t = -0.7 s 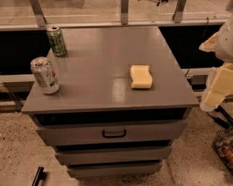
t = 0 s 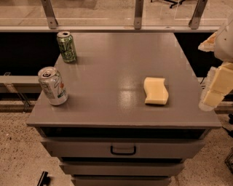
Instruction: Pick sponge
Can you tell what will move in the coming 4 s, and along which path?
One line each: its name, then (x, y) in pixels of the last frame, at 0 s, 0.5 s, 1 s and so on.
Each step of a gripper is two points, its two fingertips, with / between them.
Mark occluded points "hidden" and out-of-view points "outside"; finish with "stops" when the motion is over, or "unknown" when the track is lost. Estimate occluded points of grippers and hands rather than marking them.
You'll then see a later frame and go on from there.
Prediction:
yellow sponge: (156, 91) (156, 91) (156, 91) (156, 91) (156, 91) (155, 92) (154, 93) (155, 91) (160, 84)
robot gripper: (205, 108)/(198, 48) (198, 99)/(194, 46) (190, 91)/(190, 44) (178, 98)/(177, 55) (169, 107)/(167, 65) (163, 106)/(161, 73) (157, 106)/(154, 81) (158, 103)/(155, 80) (164, 94)/(161, 75)

